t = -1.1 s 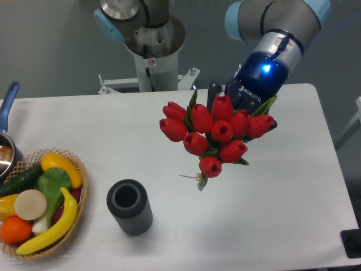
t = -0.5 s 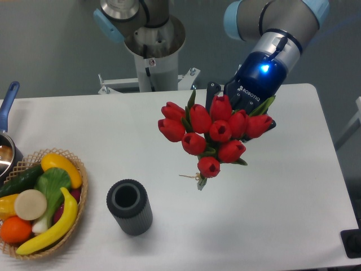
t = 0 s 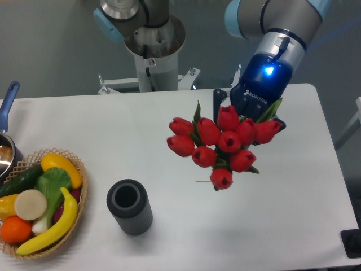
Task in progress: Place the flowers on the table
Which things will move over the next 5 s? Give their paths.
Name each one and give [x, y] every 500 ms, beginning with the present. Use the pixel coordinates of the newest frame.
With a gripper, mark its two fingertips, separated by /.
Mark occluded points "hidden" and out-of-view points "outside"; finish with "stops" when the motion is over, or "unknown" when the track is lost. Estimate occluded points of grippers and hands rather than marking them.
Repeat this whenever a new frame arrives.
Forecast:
red tulip bouquet: [222, 143] [230, 161] [225, 172] [214, 169] [210, 170] [207, 173] [204, 178] [203, 181] [204, 183] stops
gripper: [233, 160]/[217, 152] [251, 166]/[235, 161] [248, 168]/[234, 164] [231, 167]/[220, 161] [228, 165]/[219, 158] [223, 172]/[215, 164] [217, 177]/[209, 168] [216, 181]/[207, 172] [225, 188]/[205, 167] [231, 174]/[201, 156] [267, 158]/[227, 145]

